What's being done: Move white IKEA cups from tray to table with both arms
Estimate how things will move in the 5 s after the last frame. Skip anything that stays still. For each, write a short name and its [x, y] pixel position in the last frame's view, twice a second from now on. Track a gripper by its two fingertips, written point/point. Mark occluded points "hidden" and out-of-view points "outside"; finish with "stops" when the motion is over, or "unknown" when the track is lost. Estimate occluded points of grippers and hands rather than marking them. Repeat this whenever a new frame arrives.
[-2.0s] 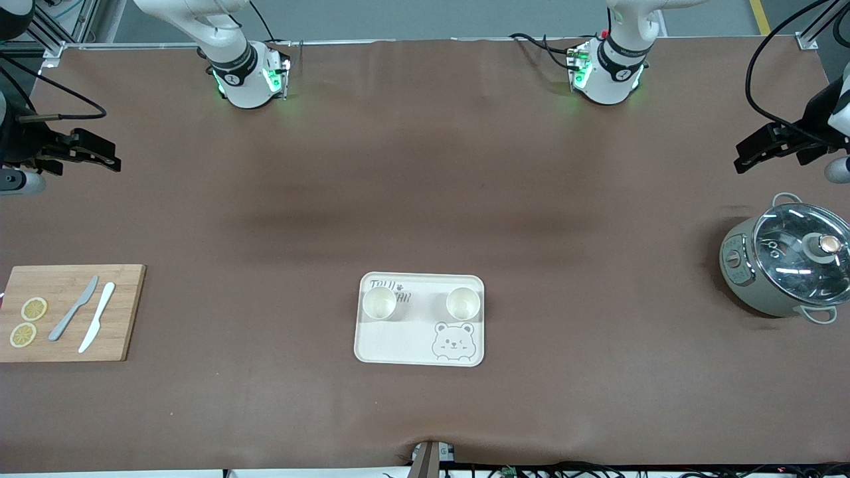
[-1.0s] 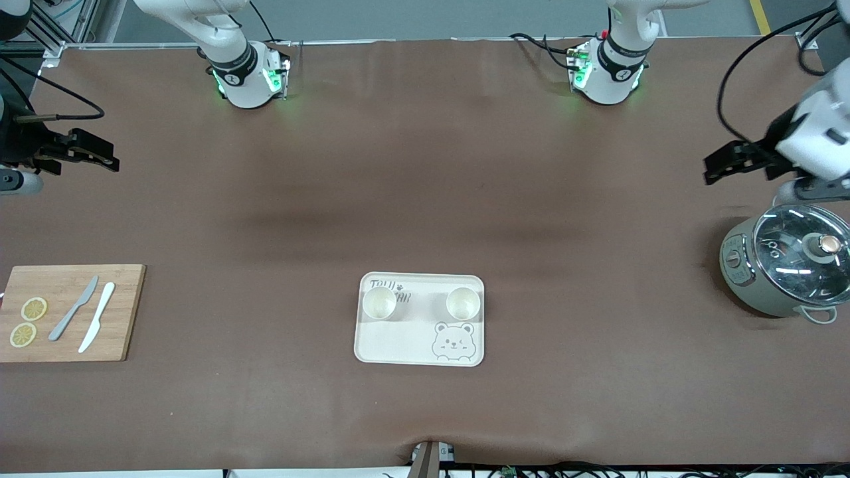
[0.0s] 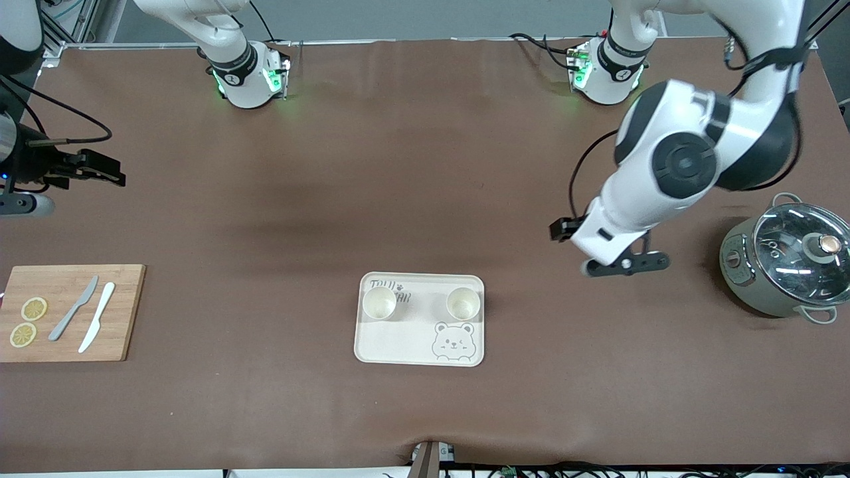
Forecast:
white cup: [462, 303] [462, 303] [462, 303] [462, 303] [462, 303] [462, 303] [462, 303] [462, 303] [487, 305] [517, 308] [600, 303]
robot's left gripper: [563, 236]/[609, 232] [529, 264]/[572, 259] [515, 275]/[556, 271] [501, 287]/[541, 282] [491, 292]/[530, 287] [474, 302]/[511, 295] [467, 305]/[497, 298] [471, 302]/[486, 299] [481, 304]/[482, 303] [535, 306]/[536, 306] [621, 299]/[622, 299]
robot's right gripper: [70, 184]/[122, 181] [83, 194]/[133, 191] [90, 198]/[139, 195] [123, 222]/[168, 219] [180, 231]/[221, 237] [228, 235]/[267, 248] [288, 248]/[322, 265] [337, 261]/[368, 279] [345, 274]/[372, 290] [364, 281]/[377, 291] [371, 284]/[378, 289]

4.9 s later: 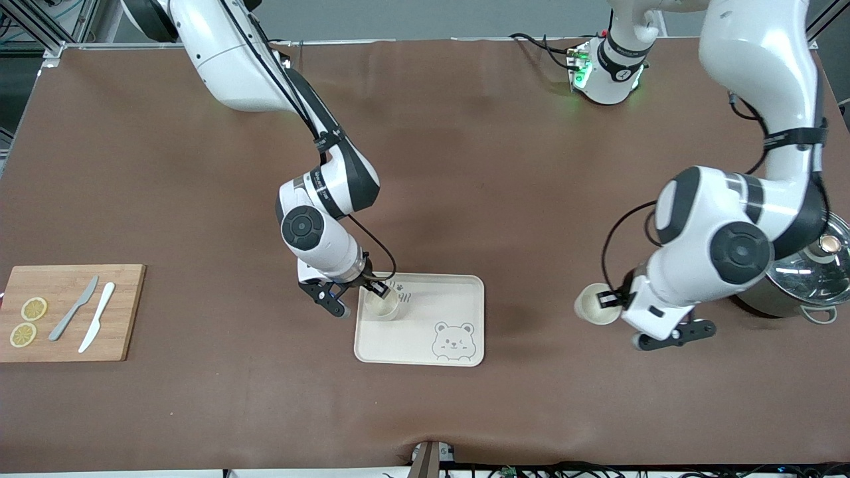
white cup: [381, 303] [382, 304] [382, 303] [358, 293] [328, 282] [271, 265] [219, 253] [200, 248] stops
white cup: [596, 304] [623, 295] stops
robot's left gripper: [612, 301]/[614, 301] [640, 290]/[641, 290] [632, 299]/[633, 298] [632, 300]/[636, 299] [633, 302]/[661, 292] [654, 285]/[694, 273] [667, 271]/[710, 258] [698, 252]/[745, 244] [710, 229]/[760, 220] [720, 207]/[774, 201] [726, 195]/[782, 189]
robot's right gripper: [371, 284]/[378, 289] [367, 288]/[376, 295] [369, 289]/[376, 295] [369, 287]/[370, 288] [315, 276]/[317, 276] [257, 261]/[258, 261] [199, 252]/[200, 252] [182, 247]/[183, 247] [176, 246]/[181, 245] [148, 234]/[178, 231] [101, 236]/[142, 230]

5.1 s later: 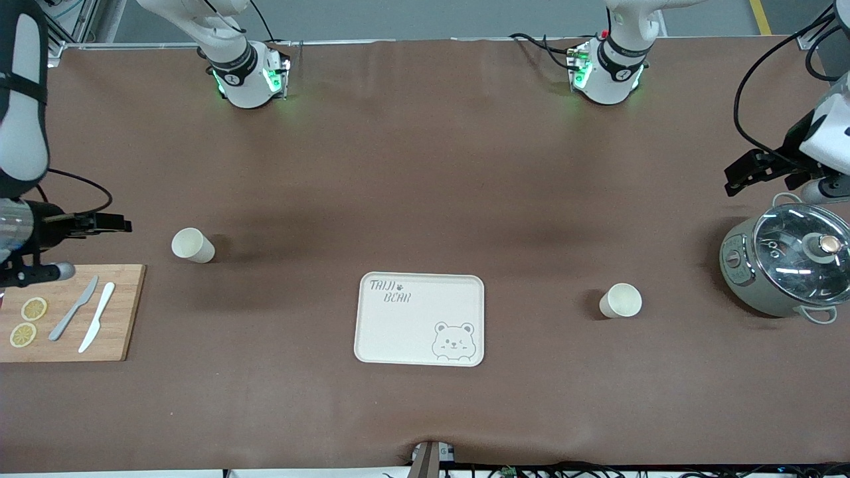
robot's left gripper: [730, 192]/[786, 186] [749, 180]/[807, 173] [755, 175]/[814, 168] [744, 169]/[804, 163] [741, 168]/[802, 162] [723, 158]/[784, 153] [728, 161]/[788, 156] [734, 161]/[795, 156] [720, 156]/[776, 153] [727, 157]/[784, 153] [731, 156]/[788, 151]
robot's right gripper: [85, 233]/[127, 227] [51, 205]/[101, 194] [44, 168]/[98, 154] [52, 160]/[107, 145] [30, 160]/[90, 142] [32, 161]/[92, 142] [37, 161]/[95, 143] stops

